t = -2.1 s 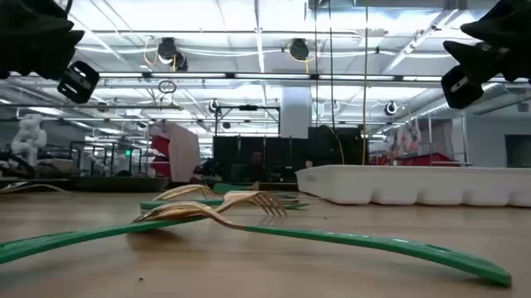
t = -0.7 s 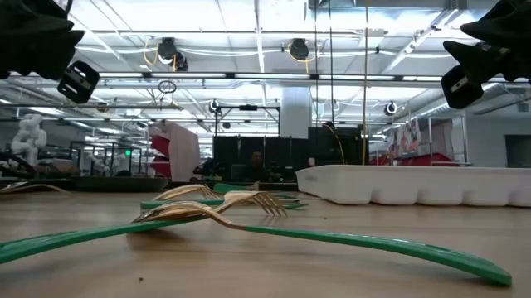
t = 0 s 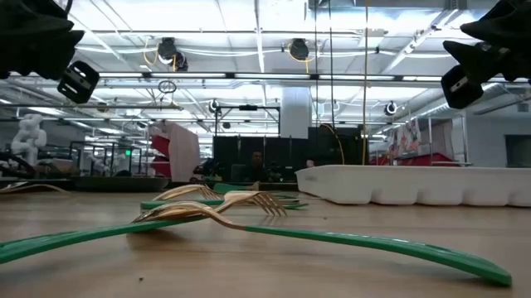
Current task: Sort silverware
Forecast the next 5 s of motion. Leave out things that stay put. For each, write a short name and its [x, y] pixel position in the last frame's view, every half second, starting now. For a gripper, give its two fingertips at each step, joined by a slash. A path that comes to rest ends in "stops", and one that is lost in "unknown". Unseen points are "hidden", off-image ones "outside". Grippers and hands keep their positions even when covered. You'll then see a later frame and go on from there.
robot's left gripper: [79, 36]/[69, 28] [79, 36]/[69, 28] [96, 5]/outside [120, 5]/outside outside outside [91, 40]/[89, 34] [60, 57]/[65, 55] outside outside outside
robot's right gripper: [460, 31]/[446, 45] [445, 39]/[434, 53] [442, 40]/[432, 55] [440, 34]/[431, 49] outside outside outside outside/[418, 3] outside/[417, 4] stops

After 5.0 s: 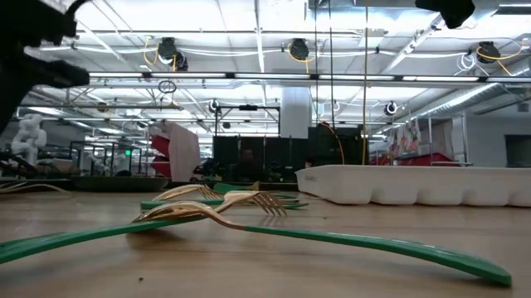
robot's left gripper: outside [19, 163]/outside [39, 167]/[16, 166] [44, 159]/[78, 155] outside/[25, 158] outside/[19, 150] outside/[36, 180] outside/[4, 171] outside/[21, 184] outside/[11, 183] outside/[12, 197]
robot's right gripper: outside/[416, 4] outside/[416, 5] outside/[415, 5] outside/[416, 6] outside/[416, 6] outside/[415, 7] outside/[410, 14] outside/[408, 18] stops

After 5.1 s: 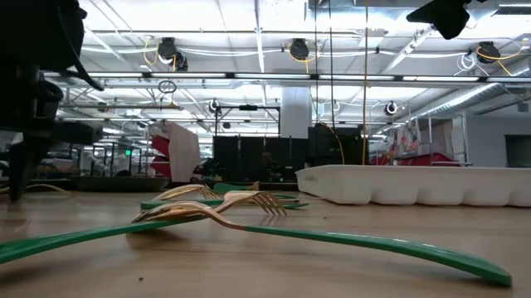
green-handled gold utensil: [2, 193] [2, 193] [8, 188] [55, 154] [171, 89] [265, 81] [289, 107] [312, 132] [328, 147] [334, 147] [339, 147]
green-handled gold fork: [10, 190] [12, 190] [21, 190] stops
robot's left gripper: outside/[10, 200] outside/[2, 206] outside/[5, 202] [53, 160]/[60, 159] [185, 99]/[189, 97] [272, 89]/[275, 86] [312, 106]/[314, 103] [330, 128]/[333, 127] [325, 152]/[328, 151] [328, 166]/[332, 164] [340, 149]/[343, 147]
robot's right gripper: outside/[408, 19] outside/[408, 19] outside/[409, 21] [422, 0]/[411, 27] [422, 1]/[412, 27] [413, 9]/[408, 31] stops

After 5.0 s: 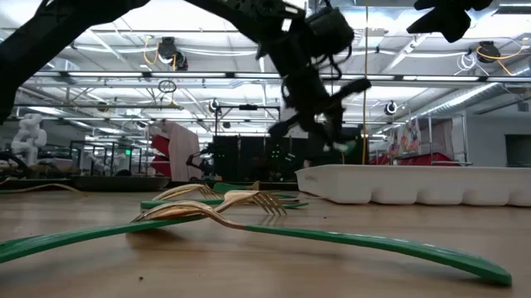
green-handled gold utensil: [339, 147] [351, 149] [363, 151] hidden hidden hidden hidden hidden hidden hidden hidden
robot's left gripper: [340, 149]/[343, 147] [358, 157]/[361, 155] [361, 157]/[364, 155] [358, 172]/[361, 170] [357, 173]/[361, 170] [358, 172]/[364, 169] [364, 169]/[369, 166] [361, 172]/[374, 163] [370, 149]/[384, 137] [304, 11]/outside outside
robot's right gripper: [414, 9]/[408, 31] [415, 9]/[408, 31] [415, 10]/[408, 31] [416, 12]/[408, 32] [416, 13]/[409, 33] [416, 13]/[409, 33] [416, 13]/[409, 33] [417, 13]/[409, 33] [416, 17]/[409, 36] [401, 68]/[407, 72] [344, 120]/[344, 120]

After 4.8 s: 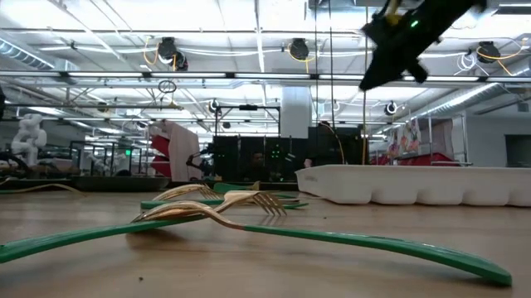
robot's right gripper: [358, 92]/[358, 92] [336, 149]/[336, 149] [347, 163]/[347, 163] [343, 167]/[343, 167] [342, 174]/[342, 174] [341, 174]/[341, 174] [330, 164]/[330, 164] [333, 165]/[333, 165] [337, 168]/[337, 168] [329, 164]/[329, 164] [332, 179]/[332, 179]

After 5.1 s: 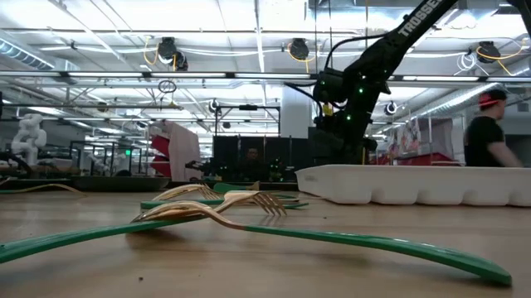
robot's left gripper: outside outside outside outside outside outside outside outside outside [160, 8]/outside [160, 8]/outside
robot's right gripper: [334, 177]/[334, 177] [346, 159]/[346, 159] [354, 167]/[354, 167] [351, 170]/[351, 170] [347, 181]/[347, 181] [344, 160]/[344, 160] [383, 69]/[383, 71] outside outside outside outside

